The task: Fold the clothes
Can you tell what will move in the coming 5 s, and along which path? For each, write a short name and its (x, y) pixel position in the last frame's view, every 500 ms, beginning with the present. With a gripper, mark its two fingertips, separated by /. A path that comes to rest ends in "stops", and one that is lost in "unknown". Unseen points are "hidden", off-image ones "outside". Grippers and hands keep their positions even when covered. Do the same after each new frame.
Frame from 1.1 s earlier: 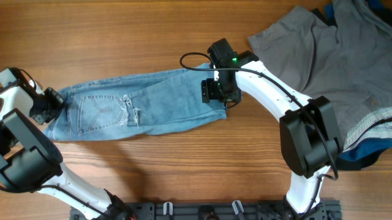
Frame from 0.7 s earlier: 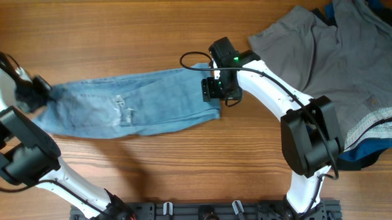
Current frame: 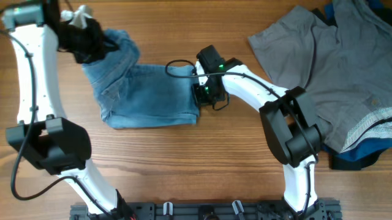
blue jeans: (138, 89) (154, 92) (165, 93) (169, 96) (167, 98) (182, 103) (182, 103) (156, 97) (113, 87) (75, 79) (71, 83)
robot's left gripper: (116, 49)/(117, 48) (156, 51)/(157, 51) (161, 53)/(165, 51) (123, 43)/(137, 29) (141, 68)/(156, 61) (129, 101)/(153, 93) (152, 64)/(174, 58) (173, 79)/(173, 78) (53, 69)/(54, 69) (34, 47)/(57, 26) (122, 88)/(148, 78)
robot's right gripper: (196, 104)/(197, 104) (195, 112)/(197, 112) (220, 79)/(227, 80) (213, 81)/(221, 81) (191, 119)/(200, 117) (229, 88)/(239, 89) (241, 88)/(254, 89) (243, 92)/(256, 94) (244, 93)/(257, 94) (244, 94)/(258, 96) (243, 96)/(260, 98)

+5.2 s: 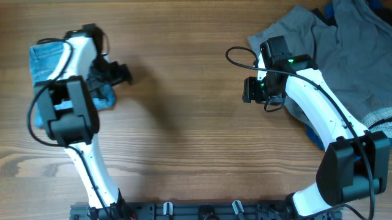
blue jeans: (69, 84) (40, 71) stops
robot's left gripper: (105, 96)/(130, 85) (61, 91)/(84, 75) (126, 84)/(155, 78) (126, 112)/(157, 108) (117, 117)/(150, 114) (118, 118)/(150, 116) (118, 119)/(150, 116) (118, 119)/(150, 116) (103, 130)/(134, 123) (103, 118)/(134, 116) (103, 118)/(134, 116)
robot's right gripper: (244, 98)/(260, 100) (244, 100)/(261, 102) (238, 96)/(261, 99) (262, 107)/(288, 114) (278, 114)/(309, 119) (281, 119)/(316, 116) (267, 117)/(300, 110) stops

